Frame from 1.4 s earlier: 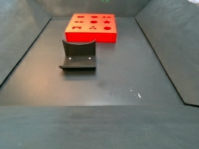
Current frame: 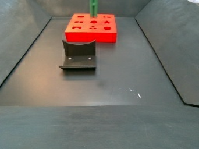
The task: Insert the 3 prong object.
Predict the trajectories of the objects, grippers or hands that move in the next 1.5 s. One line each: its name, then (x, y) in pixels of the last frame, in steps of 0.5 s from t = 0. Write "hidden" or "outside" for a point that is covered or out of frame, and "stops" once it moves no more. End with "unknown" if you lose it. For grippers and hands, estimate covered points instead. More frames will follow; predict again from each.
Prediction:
green three-prong peg: (94, 7) (89, 11) (91, 13) (91, 13)

